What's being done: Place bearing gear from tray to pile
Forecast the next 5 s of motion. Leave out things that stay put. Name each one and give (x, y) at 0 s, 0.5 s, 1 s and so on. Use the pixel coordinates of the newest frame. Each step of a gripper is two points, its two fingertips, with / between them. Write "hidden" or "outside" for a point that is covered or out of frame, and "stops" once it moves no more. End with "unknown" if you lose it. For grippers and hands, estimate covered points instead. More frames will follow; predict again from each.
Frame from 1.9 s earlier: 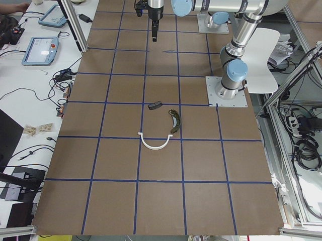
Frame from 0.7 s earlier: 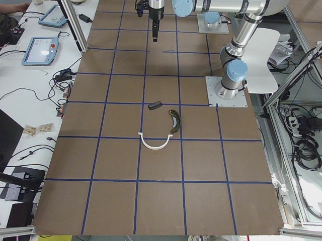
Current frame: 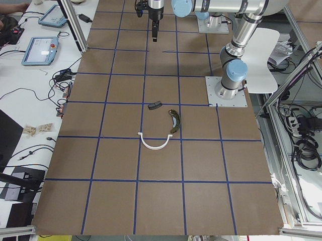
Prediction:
robot's right gripper: outside outside outside outside outside outside outside outside (148, 20)/(149, 18) (147, 38)/(148, 37) (145, 45)/(148, 44)

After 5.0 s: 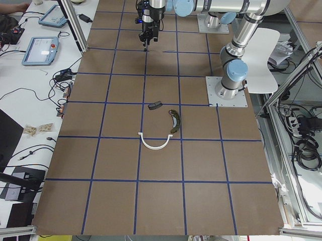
small black bearing gear: (145, 50) (145, 50) (145, 50) (145, 50) (145, 50) (145, 50) (145, 50) (143, 49) (141, 59) (141, 77) (141, 94)
robot's left gripper: (156, 41)/(157, 31) (154, 42)/(155, 32) (145, 43)/(146, 33) (144, 39)/(146, 30) (144, 47)/(145, 40) (145, 51)/(146, 44) (146, 52)/(147, 48) (145, 49)/(145, 47) (138, 52)/(138, 50) (138, 73)/(138, 71) (144, 97)/(145, 94)
robot's right gripper: (144, 45)/(148, 44) (142, 36)/(148, 31) (148, 11)/(150, 5) outside outside outside outside outside stops

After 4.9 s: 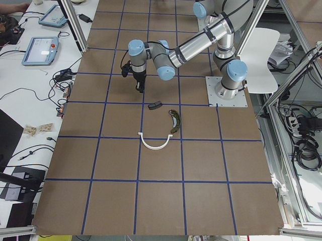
small black bearing gear: (140, 91) (149, 111) (151, 113) (152, 114) stops
robot's left gripper: (142, 93)/(143, 90) (150, 112)/(151, 109) (155, 116)/(155, 113) (151, 112)/(153, 102) (150, 100)/(152, 89) (151, 88)/(151, 78) (151, 82)/(152, 72) (151, 80)/(151, 70) (151, 78)/(151, 68) (148, 59)/(149, 50) (150, 47)/(151, 39)
robot's right gripper: outside outside outside outside outside (153, 14)/(151, 13) (148, 33)/(147, 31) (147, 45)/(147, 43) (146, 45)/(146, 41) (141, 24)/(141, 17) outside

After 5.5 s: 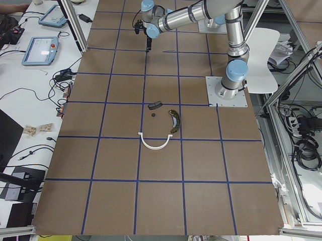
small black bearing gear: (147, 51) (147, 51) (147, 51) (147, 51) (147, 51) (143, 53) (140, 67) (138, 91) (140, 106) (143, 117) (146, 119)
robot's left gripper: (150, 49)/(150, 41) (150, 53)/(150, 45) (146, 52)/(146, 45) (148, 53)/(147, 46) (148, 53)/(148, 50) (145, 52)/(144, 50) (138, 64)/(139, 61) (143, 91)/(144, 88) (145, 114)/(146, 111) (146, 117)/(147, 114) (148, 118)/(150, 115)

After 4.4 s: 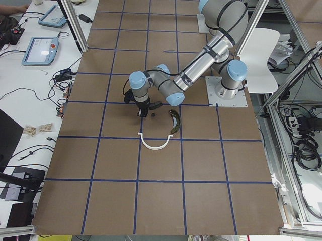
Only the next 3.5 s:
small black bearing gear: (142, 116) (145, 118) (147, 119) (148, 119) stops
robot's left gripper: (146, 116)/(147, 113) (148, 118)/(149, 115) (150, 120)/(151, 116) (149, 118)/(151, 112) (142, 91)/(146, 81) (143, 54)/(145, 44) (150, 38)/(151, 28) (152, 36)/(153, 26)

